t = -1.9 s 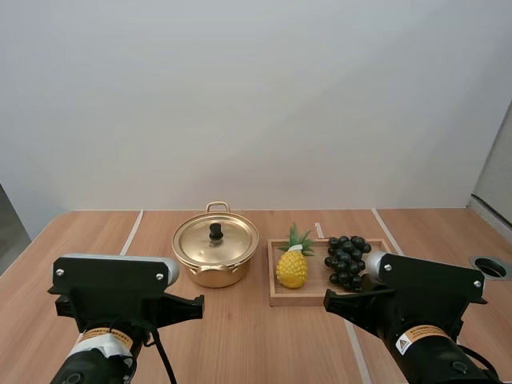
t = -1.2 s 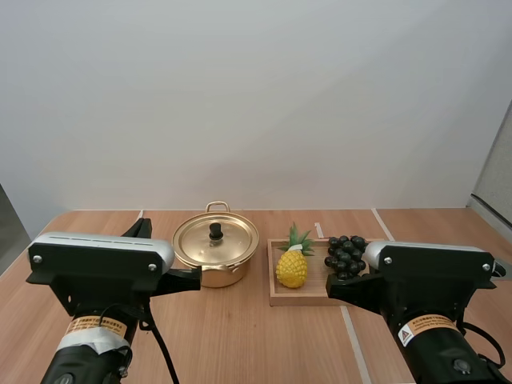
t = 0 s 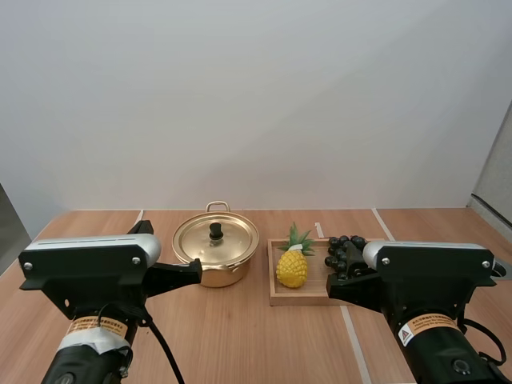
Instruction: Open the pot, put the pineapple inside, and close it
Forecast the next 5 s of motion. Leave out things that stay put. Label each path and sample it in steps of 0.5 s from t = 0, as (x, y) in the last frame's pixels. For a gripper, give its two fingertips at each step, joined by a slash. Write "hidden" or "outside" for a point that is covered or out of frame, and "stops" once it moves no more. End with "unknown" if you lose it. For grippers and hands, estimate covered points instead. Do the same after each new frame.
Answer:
left gripper: (141, 221)/(149, 221) (129, 234)/(147, 235) (114, 232)/(164, 241) (112, 231)/(170, 242) (113, 221)/(171, 234) (99, 185)/(166, 199) (76, 132)/(156, 147) (59, 54)/(148, 72) (60, 18)/(146, 40) (68, 31)/(148, 52) (77, 38)/(153, 59)
right gripper: (349, 242)/(405, 245) (349, 243)/(406, 245) (350, 243)/(406, 246) (350, 244)/(406, 246) (351, 242)/(405, 239) (358, 225)/(417, 217) (368, 198)/(439, 187) (375, 157)/(450, 146) (357, 130)/(419, 123) (339, 120)/(392, 117) (340, 112)/(394, 109)

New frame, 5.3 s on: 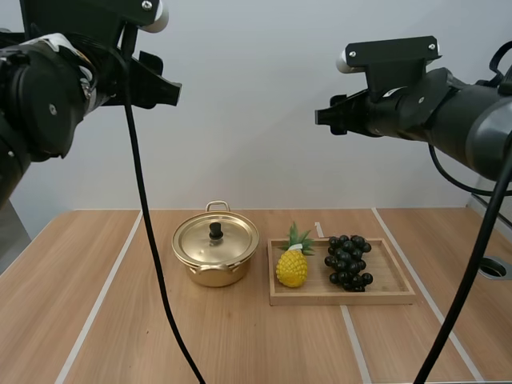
left gripper: (82, 44)/(154, 66) (84, 45)/(156, 69) (118, 95)/(176, 115) (161, 151)/(206, 163) (172, 163)/(216, 172) (175, 192)/(217, 197) (173, 195)/(213, 202) (187, 213)/(223, 223) (191, 219)/(225, 228) (192, 221)/(223, 230) (198, 225)/(222, 231)
right gripper: (338, 118)/(391, 114) (337, 120)/(390, 116) (334, 127)/(386, 123) (333, 132)/(385, 128) stops

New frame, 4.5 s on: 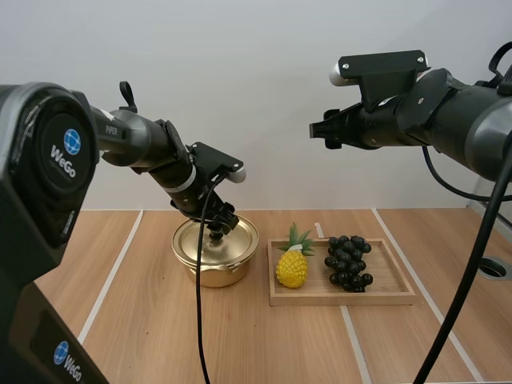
gold pot lid with black knob: (216, 238) (216, 238) (215, 238) (215, 238) (215, 194) (215, 150) hidden hidden hidden hidden hidden
left gripper: (192, 221)/(223, 230) (198, 225)/(222, 231) (204, 228)/(221, 233) (210, 232)/(220, 234) (208, 188)/(219, 191) (206, 143)/(218, 147) outside outside outside outside outside

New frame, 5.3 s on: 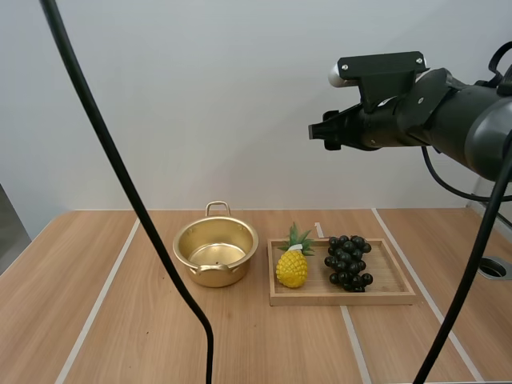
right gripper: (332, 133)/(384, 129) (313, 146)/(361, 140) (301, 174)/(342, 170) (275, 201)/(314, 196) (270, 210)/(309, 205) (273, 221)/(311, 214) (274, 231)/(312, 224) (281, 242)/(318, 234) (281, 264)/(316, 254) (280, 261)/(314, 252) (278, 263)/(312, 255)

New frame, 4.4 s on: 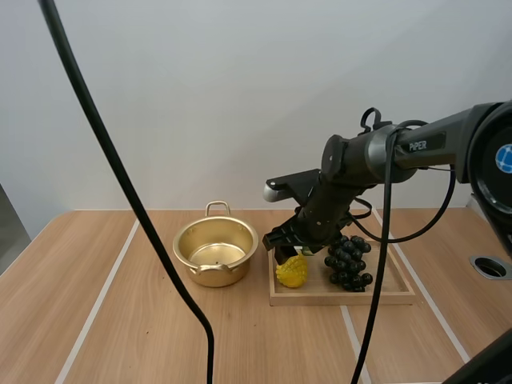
yellow toy pineapple: (294, 260) (293, 260) (292, 261) (291, 261) (291, 260) (291, 250) (292, 235) (291, 229) (291, 206) (291, 184) (293, 167)
right gripper: (280, 260)/(314, 251) (278, 263)/(312, 255) (276, 266)/(310, 258) (274, 269)/(308, 262) (274, 272)/(307, 265) (274, 263)/(306, 256) (275, 249)/(307, 242) (274, 243)/(306, 236) (274, 220)/(307, 213) (273, 199)/(307, 193) (275, 183)/(310, 175)

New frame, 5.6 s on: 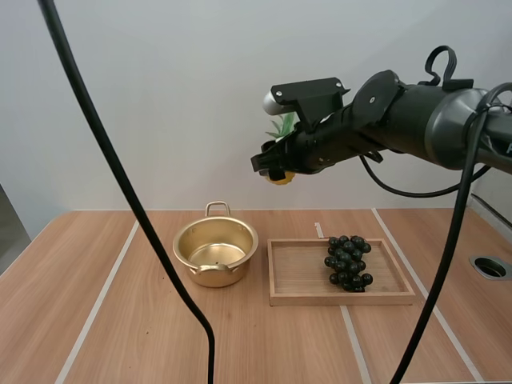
yellow toy pineapple: (283, 149) (266, 145) (270, 113) (325, 92) (350, 70) (363, 54) (363, 54) (347, 57) (321, 61) (283, 81) (243, 105)
right gripper: (266, 163)/(301, 157) (250, 160)/(282, 153) (254, 127)/(287, 120) (304, 106)/(343, 101) (326, 83)/(367, 81) (338, 67)/(381, 67) (338, 67)/(381, 67) (323, 69)/(365, 69) (298, 73)/(338, 73) (263, 95)/(299, 93) (227, 123)/(258, 117)

